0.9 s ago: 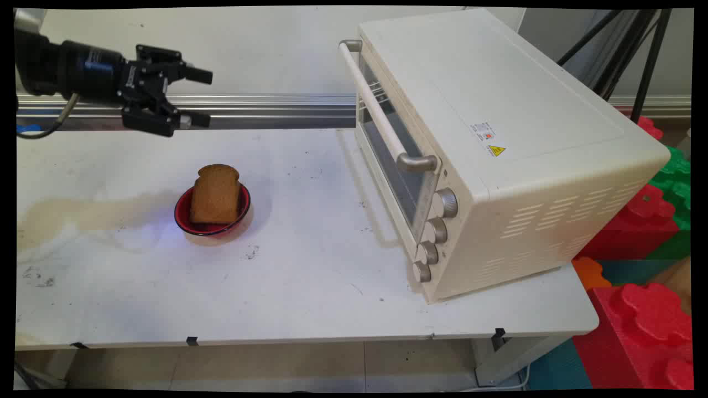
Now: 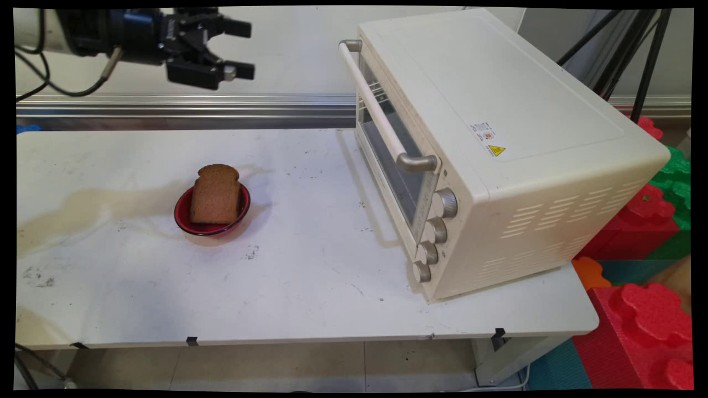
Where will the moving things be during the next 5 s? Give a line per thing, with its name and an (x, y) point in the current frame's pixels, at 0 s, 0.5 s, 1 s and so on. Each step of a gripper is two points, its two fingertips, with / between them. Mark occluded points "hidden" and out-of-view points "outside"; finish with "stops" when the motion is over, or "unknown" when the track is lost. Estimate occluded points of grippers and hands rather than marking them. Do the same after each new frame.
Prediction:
glass toaster oven door with handle: (389, 145) (389, 145) (389, 145) (389, 145) (389, 145) (389, 145) (389, 145) (389, 145) (385, 146) (377, 148) (367, 152)
black robot gripper: (251, 30)/(254, 72) (286, 31)/(292, 70) (320, 32)/(330, 69) (346, 41)/(359, 76) (356, 46)/(369, 80) (369, 57)/(375, 75) (375, 65)/(376, 74) (375, 72)/(375, 79) (369, 78)/(368, 84) (358, 86)/(356, 92) (345, 97)/(342, 103)

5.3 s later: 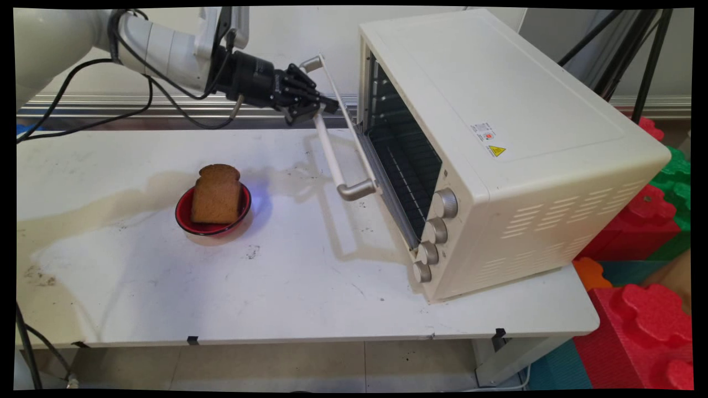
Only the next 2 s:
glass toaster oven door with handle: (363, 155) (353, 162) (345, 170) (336, 177) (331, 186)
black robot gripper: (337, 103)/(335, 109) (322, 119)/(320, 126) (304, 134)/(302, 141) (287, 148)/(284, 155) (276, 161)/(274, 167)

